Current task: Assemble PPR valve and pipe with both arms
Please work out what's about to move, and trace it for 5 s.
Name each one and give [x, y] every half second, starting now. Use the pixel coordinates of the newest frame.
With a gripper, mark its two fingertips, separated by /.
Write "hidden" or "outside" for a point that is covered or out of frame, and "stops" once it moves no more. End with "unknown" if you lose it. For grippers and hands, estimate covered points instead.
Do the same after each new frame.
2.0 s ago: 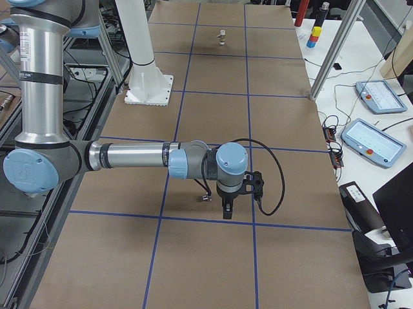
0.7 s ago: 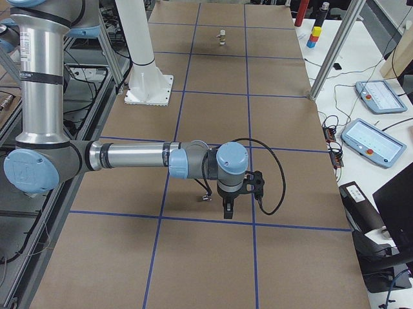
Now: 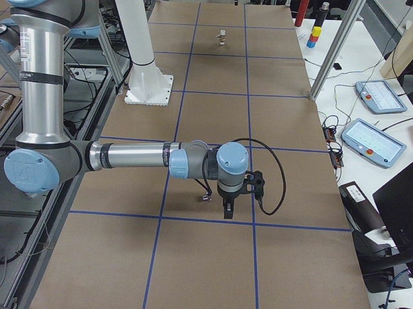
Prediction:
robot's left gripper: [236, 3]/[234, 9] [228, 16]/[228, 21] [223, 24]/[223, 30] [222, 28]/[222, 34] [222, 31]/[222, 37] [221, 33]/[220, 39] stops

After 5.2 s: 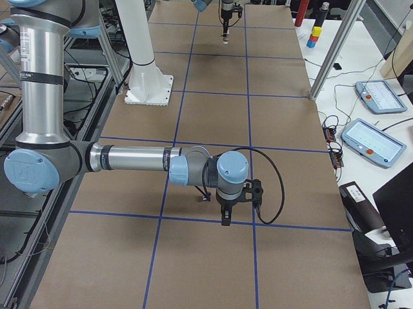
white PPR valve with brass body: [225, 37] [224, 51] [224, 65] [231, 80] [233, 83] [235, 86] stops
robot's left gripper: [224, 36]/[223, 39] [225, 43]/[225, 47] [223, 62]/[224, 66] [231, 77]/[231, 81] [234, 81]/[234, 86] [235, 83]/[235, 87] [235, 84]/[235, 89] [234, 85]/[234, 89] [234, 85]/[234, 90] [233, 83]/[233, 91] [236, 77]/[236, 85]
robot's right gripper: [226, 197]/[225, 220] [227, 195]/[227, 218] [232, 191]/[233, 213] [232, 193]/[232, 216] [232, 192]/[232, 215] [233, 191]/[232, 214] [234, 191]/[233, 214] stops

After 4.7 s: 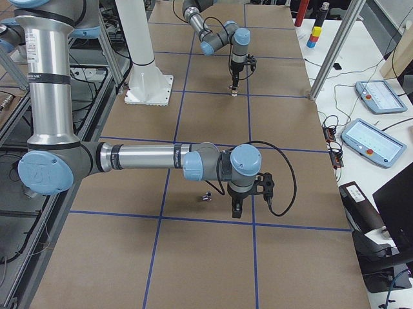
robot's left gripper: [233, 82]/[233, 91] [239, 67]/[240, 76] [234, 44]/[233, 50] [233, 39]/[232, 45] stops
robot's right gripper: [236, 190]/[235, 213] [236, 191]/[236, 214] [234, 185]/[235, 207] [234, 172]/[236, 192] [228, 175]/[229, 194] [215, 181]/[217, 200] [211, 182]/[214, 200] [210, 185]/[213, 203] [208, 187]/[211, 203] stops

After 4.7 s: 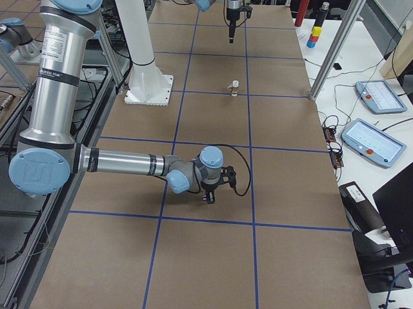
small chrome pipe fitting: [206, 197] [206, 197] [206, 197] [208, 194] [214, 184] [219, 169] [225, 132] [230, 94] [234, 73] stops
robot's left gripper: [231, 38]/[230, 45] [231, 39]/[230, 45] [231, 39]/[230, 45] [231, 39]/[230, 46] [231, 39]/[230, 45] [231, 39]/[230, 45] [236, 33]/[233, 40] [240, 21]/[235, 28] [239, 17]/[234, 24] stops
robot's right gripper: [208, 190]/[210, 201] [207, 191]/[209, 202] [208, 193]/[209, 201] [208, 194]/[209, 200] [208, 192]/[209, 198] [222, 166]/[223, 171] [242, 111]/[243, 115] [236, 79]/[236, 83] [236, 71]/[236, 74] stops

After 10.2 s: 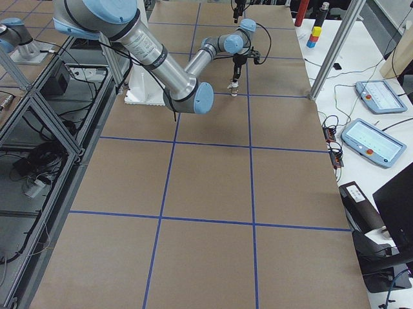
robot's left gripper: [238, 19]/[234, 25] [239, 19]/[234, 25] [239, 19]/[234, 25] [238, 19]/[234, 25] [238, 19]/[234, 25] [238, 19]/[234, 25] [238, 19]/[234, 25] [238, 19]/[234, 25] [239, 17]/[235, 23] outside/[237, 5] outside
robot's right gripper: [234, 79]/[234, 82] [234, 80]/[234, 82] [234, 80]/[234, 83] [234, 80]/[234, 83] [234, 80]/[234, 83] [234, 79]/[234, 83] [234, 78]/[235, 83] [238, 69]/[238, 78] [243, 66]/[244, 76] [250, 102]/[256, 115] [247, 156]/[254, 175]

